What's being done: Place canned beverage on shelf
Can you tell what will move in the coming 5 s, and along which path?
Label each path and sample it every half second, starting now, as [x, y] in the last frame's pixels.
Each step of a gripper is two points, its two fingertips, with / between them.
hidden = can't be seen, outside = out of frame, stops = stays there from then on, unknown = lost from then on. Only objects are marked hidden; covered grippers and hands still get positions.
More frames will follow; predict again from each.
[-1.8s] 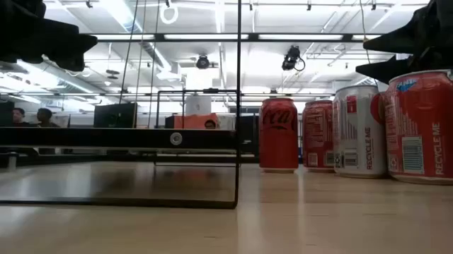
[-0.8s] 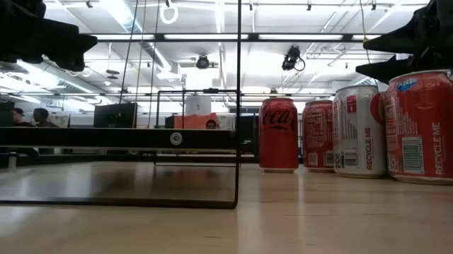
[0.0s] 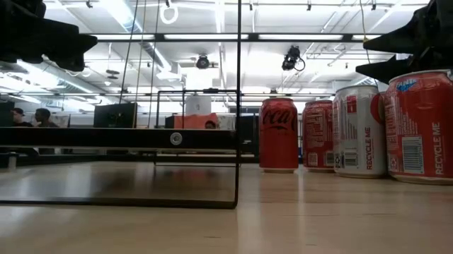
robot's left gripper: [94, 39]/[75, 29] [94, 39]/[76, 29] [94, 39]/[75, 29] [94, 39]/[76, 29] [94, 28]/[76, 16] [93, 0]/outside outside outside outside outside outside
robot's right gripper: [362, 48]/[355, 70] [362, 48]/[355, 70] [362, 48]/[355, 70] [362, 48]/[355, 70] [362, 46]/[355, 69] [363, 18]/[357, 46] [355, 27]/[353, 53] [303, 25]/[311, 44] [263, 64]/[272, 70] [267, 104]/[272, 105] [276, 135]/[281, 135]

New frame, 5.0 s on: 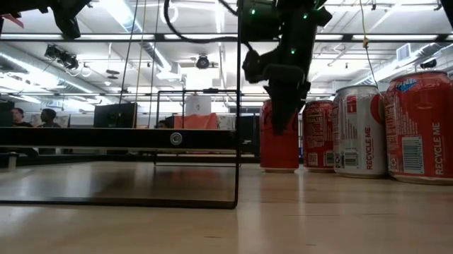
red Coca-Cola can with black lettering: [279, 135] [265, 112] [237, 94] [210, 96] [213, 108] [212, 112] [212, 116] stops
robot's right gripper: [276, 135]/[281, 135] [270, 123]/[273, 124] [239, 84]/[237, 87] [211, 96]/[203, 97] [218, 106]/[207, 107] [217, 107]/[205, 107] [218, 114]/[204, 113] [220, 103]/[206, 98] [233, 93]/[224, 90] [236, 108]/[236, 109] [223, 113]/[226, 111]

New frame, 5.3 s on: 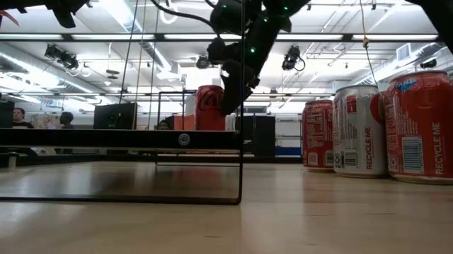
red Coca-Cola can with black lettering: [210, 117] [205, 118] [194, 118] [182, 117] [181, 116] stops
robot's right gripper: [221, 116]/[226, 115] [217, 125]/[221, 118] [206, 118]/[208, 112] [194, 107]/[195, 104] [198, 109]/[204, 107] [186, 106]/[192, 108] [189, 107]/[197, 105] [186, 100]/[195, 99] [189, 101]/[197, 97] [252, 100]/[252, 101] [294, 108]/[283, 110]

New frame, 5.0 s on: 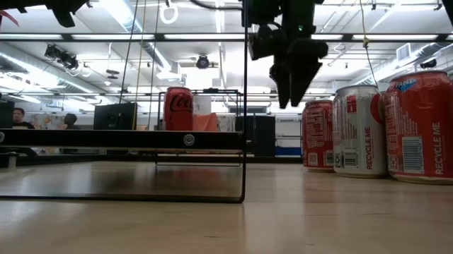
red soda can with white print: [321, 136] [323, 137] [324, 137] [324, 137] [322, 137] [314, 138] [309, 138] stops
robot's right gripper: [294, 108]/[283, 110] [318, 130]/[304, 130] [315, 112]/[305, 113] [334, 108]/[322, 109] [325, 124]/[315, 122] [300, 129]/[314, 130] [292, 127]/[308, 130] [296, 117]/[293, 118] [309, 120]/[289, 117] [313, 124]/[292, 123] [306, 130]/[298, 129]

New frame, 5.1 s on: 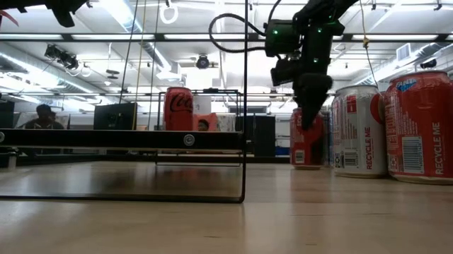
red soda can with white print: [306, 138] [305, 138] [303, 138] [301, 138] [290, 128] [254, 103] [208, 92] [179, 97] [173, 103] [173, 107] [173, 108]
robot's right gripper: [302, 130]/[301, 129] [289, 128]/[306, 130] [294, 127]/[304, 131] [299, 127]/[302, 129] [296, 126]/[297, 128] [257, 82]/[260, 91] [204, 73]/[206, 83] [177, 76]/[182, 82] [176, 95]/[182, 96] stops

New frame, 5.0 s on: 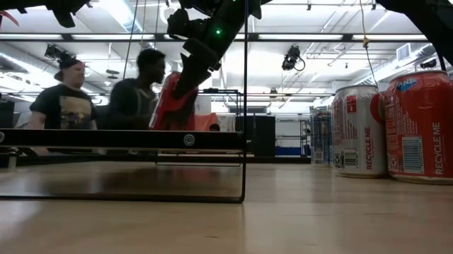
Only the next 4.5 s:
robot's left gripper: outside outside outside outside outside outside [100, 10]/[105, 5] [99, 4]/outside stops
robot's right gripper: [175, 95]/[180, 94] [178, 96]/[180, 96] [178, 95]/[180, 96] [177, 96]/[178, 97] [172, 67]/[175, 69] [208, 71]/[209, 75] [195, 111]/[204, 117] [193, 127]/[207, 126] [186, 122]/[204, 123] [184, 119]/[202, 121]

